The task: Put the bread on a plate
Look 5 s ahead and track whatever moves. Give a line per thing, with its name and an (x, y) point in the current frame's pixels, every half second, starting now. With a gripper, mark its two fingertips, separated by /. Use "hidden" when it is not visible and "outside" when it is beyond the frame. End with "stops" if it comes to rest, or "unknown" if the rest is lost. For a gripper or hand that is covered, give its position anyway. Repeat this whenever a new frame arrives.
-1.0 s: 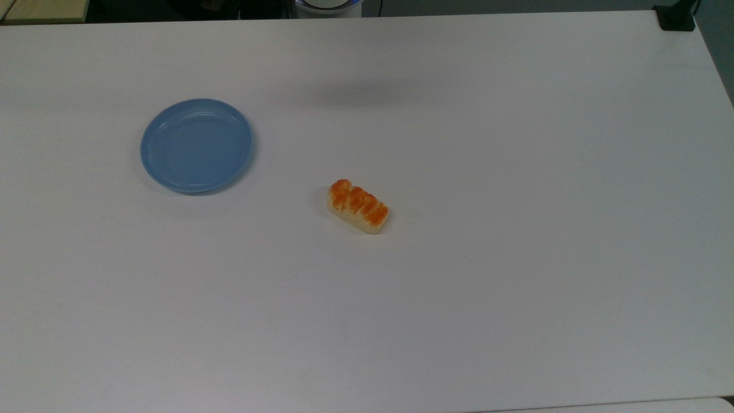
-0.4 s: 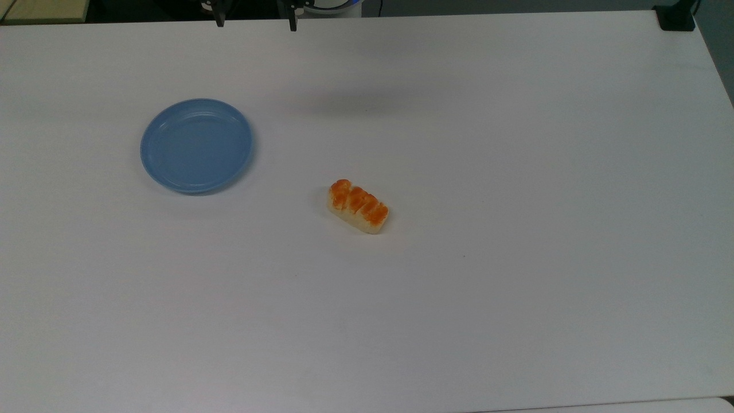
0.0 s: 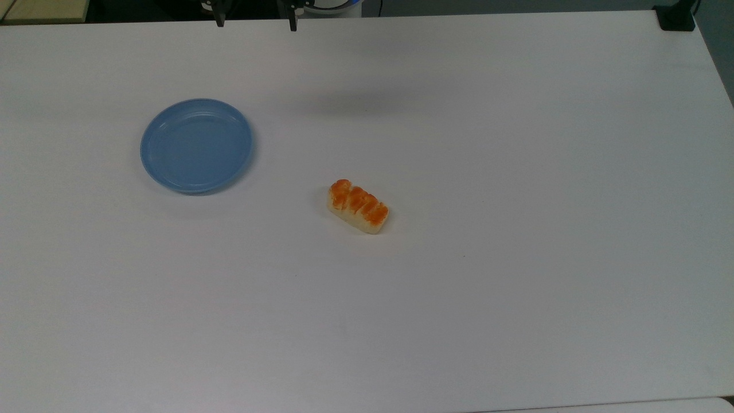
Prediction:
toasted bread loaf: (359, 206) (359, 206) (359, 206) (359, 206) (359, 206) (359, 206) (359, 206) (359, 206) (359, 206) (351, 189) (298, 116)
gripper: (226, 21)/(291, 26) (226, 22)/(291, 26) (226, 22)/(292, 27) (229, 40)/(294, 36) (258, 111)/(306, 81) (322, 171)/(357, 136) (342, 208)/(371, 172) (346, 220)/(374, 185) (353, 223)/(365, 209) (351, 203)/(361, 194) (295, 122)/(311, 116)

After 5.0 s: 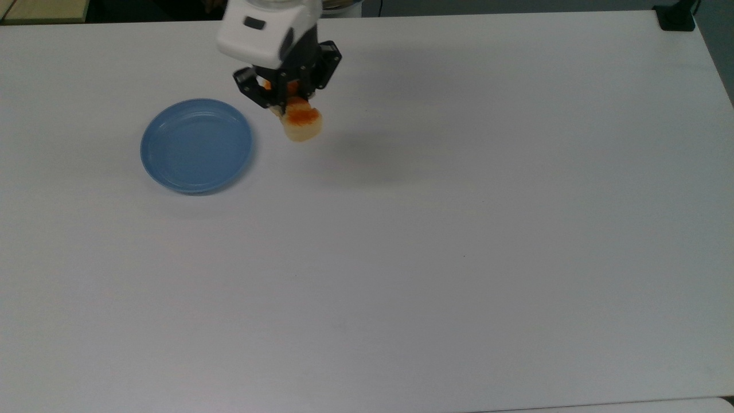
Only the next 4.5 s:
toasted bread loaf: (294, 109) (244, 118) (206, 137) (184, 139) (180, 145) stops
gripper: (287, 116)/(304, 110) (231, 124)/(248, 123) (198, 143)/(213, 144) (174, 143)/(189, 145) (160, 138)/(203, 143) (150, 132)/(199, 139) (128, 33)/(188, 42) (214, 5)/(281, 11) (222, 12)/(287, 19) (220, 12)/(286, 19)

